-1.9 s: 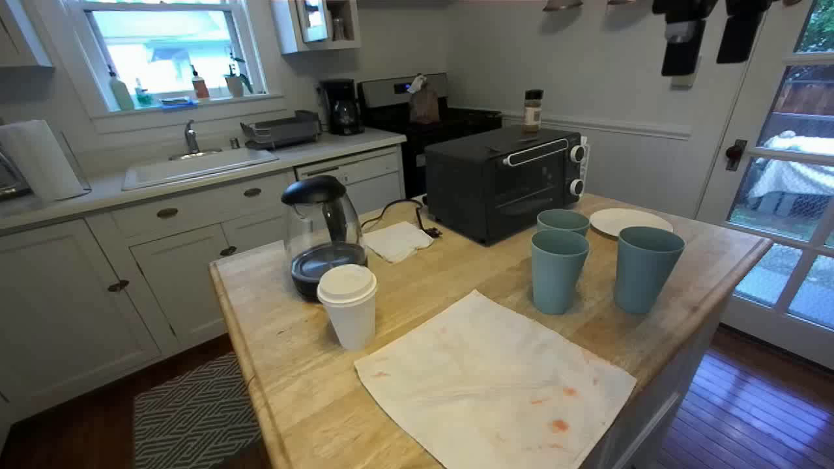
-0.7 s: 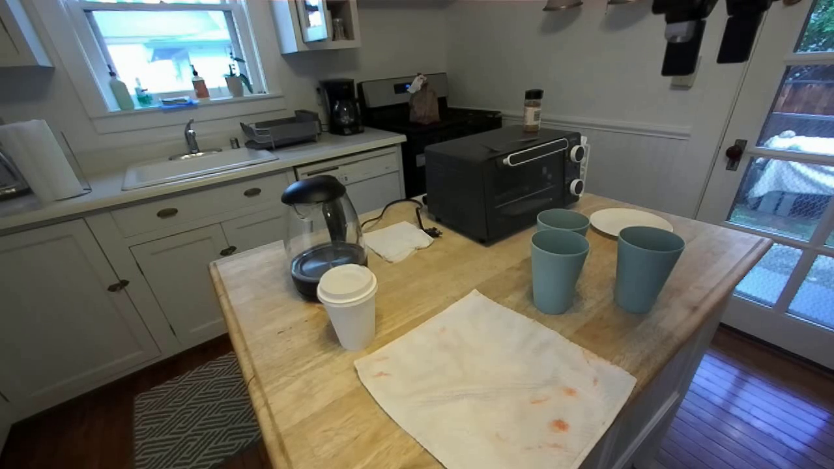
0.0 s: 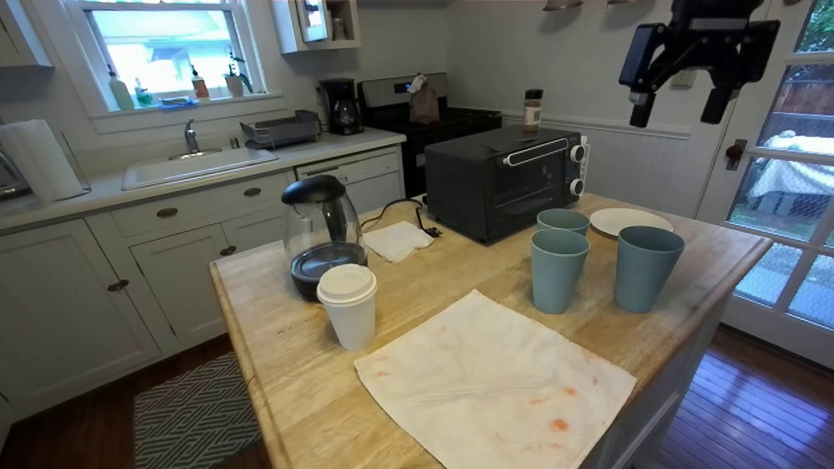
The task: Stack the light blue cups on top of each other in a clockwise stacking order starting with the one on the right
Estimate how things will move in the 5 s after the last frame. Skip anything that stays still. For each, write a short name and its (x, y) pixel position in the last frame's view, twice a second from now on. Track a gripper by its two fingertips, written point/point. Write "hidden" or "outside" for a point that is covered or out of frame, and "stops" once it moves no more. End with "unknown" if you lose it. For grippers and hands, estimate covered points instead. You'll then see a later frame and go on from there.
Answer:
light blue cup: (646, 268) (646, 268) (646, 268) (646, 268) (646, 268) (646, 268) (646, 268) (653, 270) (650, 267) (643, 245) (639, 216)
gripper: (707, 122)/(641, 126) (732, 154)/(667, 156) (731, 158)/(668, 160) (738, 186)/(676, 193) (737, 214)/(678, 223) (733, 239)/(675, 249) (719, 251)/(668, 257) (698, 257)/(678, 260) (678, 250)/(674, 251) (668, 233)/(665, 233) (676, 197)/(673, 197)

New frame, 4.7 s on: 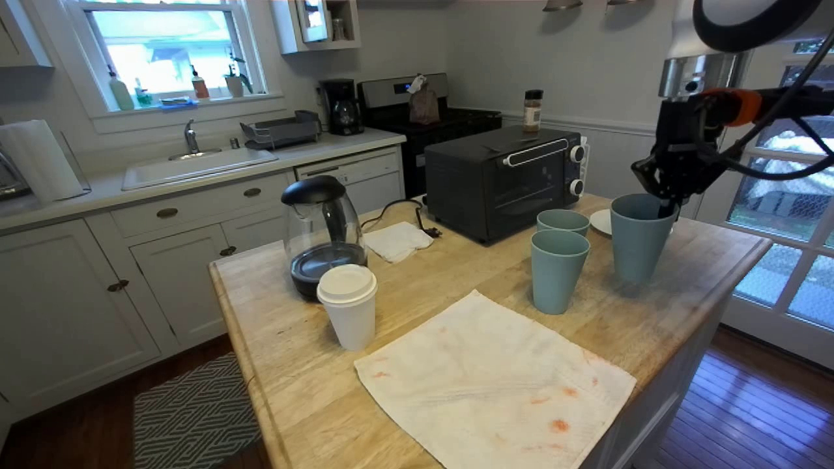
light blue cup: (641, 237) (638, 206) (632, 179) (610, 183) (592, 190) (583, 205) (577, 219) (570, 232) (567, 248) (564, 263) (563, 263)
gripper: (669, 220)/(666, 220) (673, 186)/(670, 186) (666, 163)/(663, 162) (646, 166)/(643, 165) (621, 178)/(618, 177) (615, 193)/(612, 193) (608, 208)/(606, 208) (600, 220)/(597, 220) (609, 225)/(588, 224) (622, 223)/(573, 220) (622, 234)/(570, 231)

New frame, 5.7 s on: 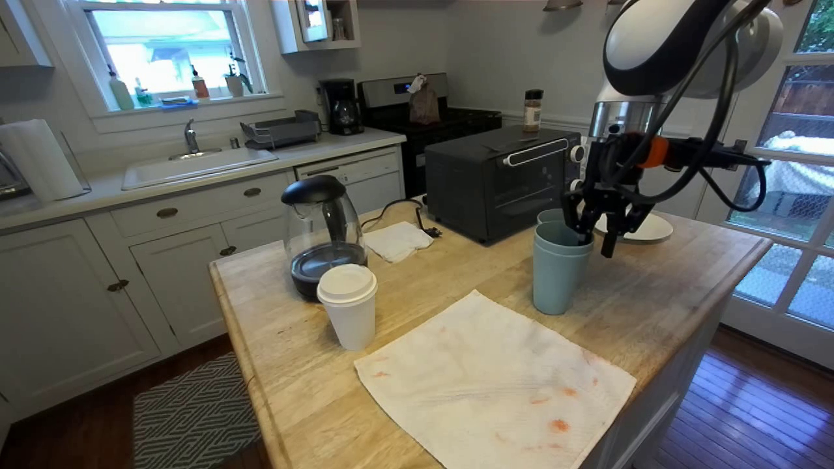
light blue cup: (562, 263) (566, 265) (569, 240) (572, 203) (580, 157) (575, 156) (572, 165) (574, 175) (574, 190) (569, 221) (566, 233)
light blue cup: (559, 271) (563, 273) (566, 249) (568, 214) (573, 167) (569, 165) (567, 173) (570, 184) (571, 199) (566, 229) (564, 241)
gripper: (607, 256)/(583, 255) (594, 256)/(590, 256) (593, 249)/(589, 248) (601, 195)/(597, 195) (609, 150)/(605, 149) (603, 153)/(599, 152) (600, 162)/(596, 161) (604, 169)/(600, 168) (605, 184)/(601, 183) (607, 193)/(589, 190) (618, 179)/(573, 172)

